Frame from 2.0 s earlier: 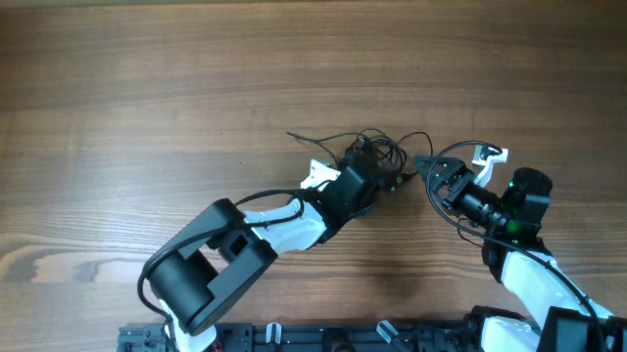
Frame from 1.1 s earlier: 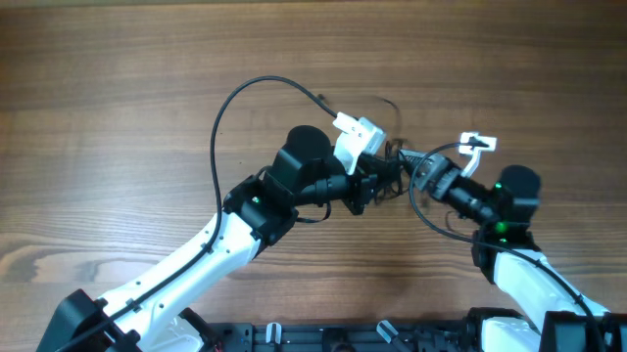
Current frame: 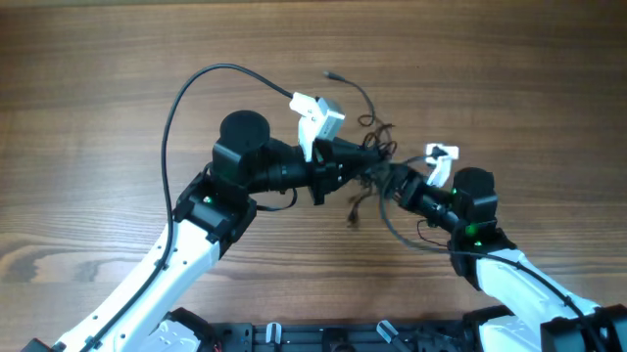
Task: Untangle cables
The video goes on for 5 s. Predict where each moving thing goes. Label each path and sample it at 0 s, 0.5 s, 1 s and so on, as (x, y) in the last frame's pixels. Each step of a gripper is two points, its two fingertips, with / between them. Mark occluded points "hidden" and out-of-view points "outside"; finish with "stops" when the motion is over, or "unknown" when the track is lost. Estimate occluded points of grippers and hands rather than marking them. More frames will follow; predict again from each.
black cable: (370, 161) (356, 159) (346, 166) (373, 172) (370, 172) (373, 179) (374, 177) (364, 155) (362, 140) (352, 137) (339, 138)
thin black cable bundle: (372, 145) (366, 149) (359, 157) (379, 160) (377, 160) (382, 163) (391, 163) (379, 148) (374, 137) (365, 135) (354, 136)
robot's left gripper: (376, 156)/(376, 156) (344, 146)/(345, 146) (331, 151)/(331, 152) (370, 150)/(370, 150) (377, 152)/(377, 152) (376, 168)/(376, 168) (352, 173)/(352, 173) (344, 142)/(344, 142) (356, 111)/(356, 111) (346, 100)/(346, 100) (334, 108)/(335, 108)
robot's right gripper: (371, 166)/(392, 178) (418, 160)/(432, 187) (425, 141)/(437, 152) (398, 171)/(403, 173) (383, 172)/(393, 177) (387, 167)/(387, 168) (437, 167)/(437, 167) (440, 150)/(445, 174) (377, 177)/(383, 176) (372, 181)/(381, 177) (373, 177)/(373, 177)

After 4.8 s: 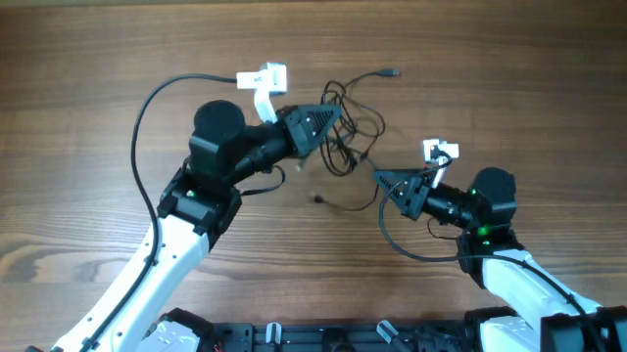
black cable: (340, 137) (338, 139) (330, 131) (367, 160) (395, 174) (351, 160) (324, 155) (319, 160) (315, 164) stops
thin black cable bundle: (355, 135) (353, 138) (349, 139) (374, 149) (398, 157) (364, 154) (343, 155) (339, 158) stops
robot's left gripper: (337, 107)/(337, 107) (335, 111)/(335, 111) (321, 95)/(322, 95) (361, 144)/(362, 144) (412, 182)/(412, 182) (339, 109)/(340, 109) (290, 124)/(290, 123) (293, 129)/(293, 128) (292, 134)/(292, 133) stops
robot's right gripper: (374, 174)/(375, 174) (366, 186)/(376, 170) (348, 196)/(354, 189) (380, 171)/(380, 170) (377, 167)/(379, 164) (422, 157)/(426, 151) (342, 206)/(348, 192) (327, 186)/(351, 175) (304, 186)/(327, 176) (310, 188)/(332, 180) (311, 180)/(336, 172)

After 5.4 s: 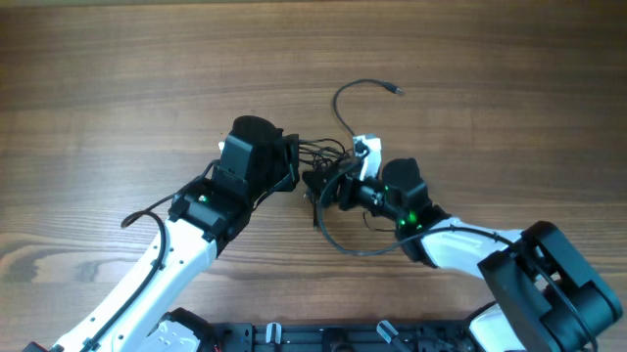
black cable: (315, 164) (304, 162) (294, 159) (289, 178) (307, 183) (307, 183) (309, 182) (317, 173) (319, 165) (319, 158) (332, 153)
thin black cable bundle: (335, 161) (326, 160) (332, 150) (323, 166) (325, 171) (327, 170) (344, 169) (352, 173) (347, 171) (345, 168) (355, 164)
robot's left gripper: (295, 137)/(295, 137) (294, 137)/(294, 136) (201, 143)/(201, 143) (226, 170)/(226, 170) (266, 167)/(266, 167) (265, 168)/(265, 168) (248, 177)/(248, 177) (265, 158)/(268, 137) (283, 150)/(313, 123) (303, 124)/(304, 124) (327, 121)/(327, 121)
robot's right gripper: (304, 173)/(331, 166) (306, 170)/(306, 170) (358, 148)/(358, 147) (422, 134)/(431, 139) (346, 166)/(369, 152) (336, 167)/(336, 167) (428, 144)/(428, 144) (435, 145)/(462, 173) (392, 149)/(423, 149) (335, 162)/(361, 146) (354, 133)/(383, 140)

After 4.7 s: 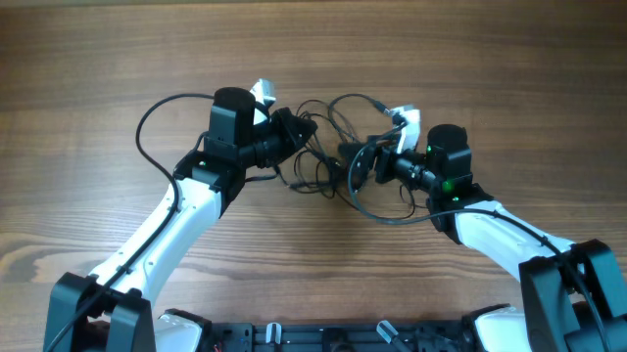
black cable: (319, 156) (341, 150) (343, 122) (315, 115) (297, 111) (281, 106) (186, 119) (158, 146) (203, 170) (222, 176) (225, 179)
thin black cable bundle: (345, 166) (361, 162) (404, 151) (415, 149) (433, 147) (456, 144) (470, 147) (431, 140) (400, 141) (394, 142) (394, 142)
robot's left gripper: (315, 125)/(315, 125) (345, 113)/(345, 113) (316, 104)/(316, 104) (259, 99)/(259, 99) (236, 91)/(236, 91) (236, 93)/(236, 93) (101, 86)/(101, 86) (49, 94)/(49, 94) (184, 128)/(184, 128) (249, 197)/(251, 197) (258, 204)/(275, 202)
robot's right gripper: (342, 144)/(370, 138) (337, 140)/(366, 141) (389, 134)/(413, 151) (430, 128)/(449, 155) (355, 145)/(380, 153) (395, 148)/(395, 149) (490, 142)/(490, 142) (434, 110)/(441, 113) (403, 117)/(441, 131) (403, 127)/(441, 142) (403, 130)/(441, 146)

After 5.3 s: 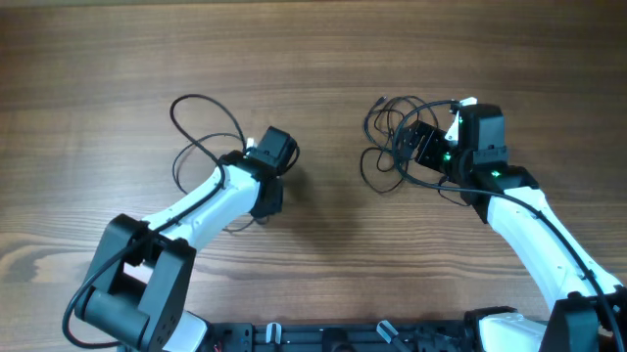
black cable: (225, 181) (225, 181) (230, 179) (232, 176) (234, 173) (232, 168) (227, 165) (232, 166) (238, 166) (234, 165) (239, 168)
robot's left gripper: (246, 200)/(262, 202) (258, 193)/(279, 200) (268, 197)/(268, 197) (216, 100)/(217, 100) (211, 146)/(253, 167) (240, 182)/(270, 213) (247, 199)/(265, 229) (260, 211)/(260, 211) (268, 129)/(268, 129) (216, 177)/(217, 177) (222, 202)/(256, 230)

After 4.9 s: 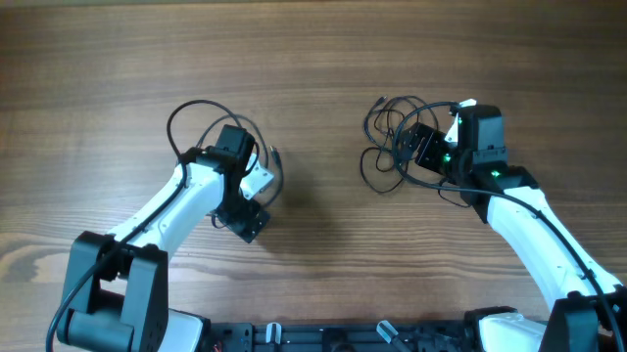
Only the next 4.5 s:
black cable: (239, 168) (235, 168) (238, 152) (243, 132) (127, 68) (92, 81) (90, 90) stops
robot's left gripper: (220, 206)/(253, 232) (233, 204)/(258, 235) (253, 213)/(253, 213) (252, 121)/(252, 121) (44, 29)/(44, 29) outside (71, 100)/(103, 71) (221, 113)/(235, 81) (198, 150)/(237, 114) (185, 141)/(200, 98)

